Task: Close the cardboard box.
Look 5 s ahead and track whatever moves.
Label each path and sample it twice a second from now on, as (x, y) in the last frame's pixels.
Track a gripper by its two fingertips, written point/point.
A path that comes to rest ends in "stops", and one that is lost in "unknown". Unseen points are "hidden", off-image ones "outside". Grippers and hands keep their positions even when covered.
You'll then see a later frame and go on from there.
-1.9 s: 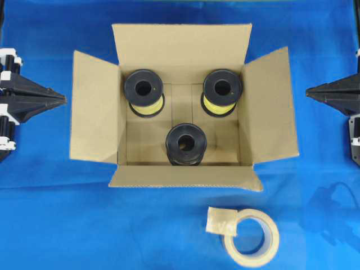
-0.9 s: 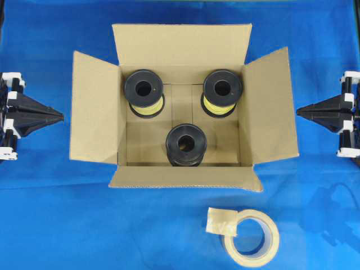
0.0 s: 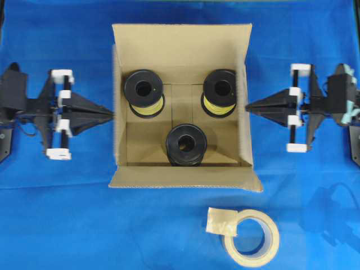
cardboard box: (184, 106) (184, 106) (184, 106) (184, 106) (184, 106) (184, 102) (184, 101) (184, 101) (184, 101) (184, 100) (183, 98)
robot's left gripper: (113, 116)/(113, 118) (147, 111)/(147, 113) (153, 114)/(153, 116) (167, 115)/(167, 117) (195, 87)/(195, 89) (209, 59)/(210, 62) (209, 70)/(209, 72) (208, 67)/(208, 69) stops
robot's right gripper: (249, 110)/(249, 106) (220, 109)/(220, 105) (215, 115)/(215, 110) (211, 116)/(212, 112) (208, 117)/(208, 113) (208, 117)/(208, 113) (207, 117)/(208, 113) (207, 120)/(208, 116) (211, 120)/(211, 115) (245, 158)/(243, 153) (253, 220)/(250, 215)

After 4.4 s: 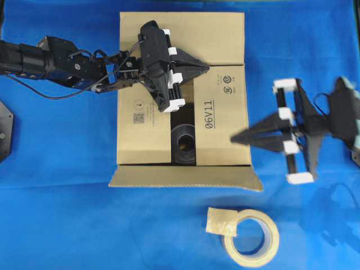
cardboard box: (184, 101) (183, 98) (183, 95) (183, 94) (183, 94) (183, 94) (183, 94) (183, 93) (183, 93) (183, 94) (183, 107)
robot's left gripper: (208, 65)/(208, 67) (208, 65)/(208, 67) (208, 65)/(208, 67) (208, 65)/(208, 67) (207, 65)/(208, 67) (207, 65)/(208, 67) (203, 36)/(204, 39) outside (181, 1)/(182, 4) (181, 9)/(182, 11) (189, 30)/(189, 32)
robot's right gripper: (236, 144)/(235, 138) (255, 219)/(253, 214) (247, 209)/(245, 204) (244, 151)/(243, 146) (232, 134)/(232, 130) (229, 132)/(230, 128) (229, 132)/(229, 128) stops

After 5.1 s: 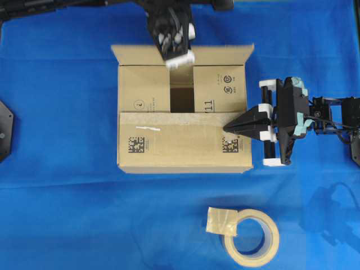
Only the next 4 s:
cardboard box: (183, 110) (183, 119) stops
robot's left gripper: (190, 40)/(190, 42) (185, 74)/(185, 77) (173, 93)/(174, 95) (170, 94)/(171, 96) (171, 96)/(172, 98) (166, 97)/(166, 99) (141, 100)/(141, 102) (143, 107)/(143, 109) (139, 108)/(139, 111)
robot's right gripper: (227, 129)/(228, 125) (227, 126)/(228, 122) (227, 126)/(227, 122) (226, 113)/(226, 109) stops

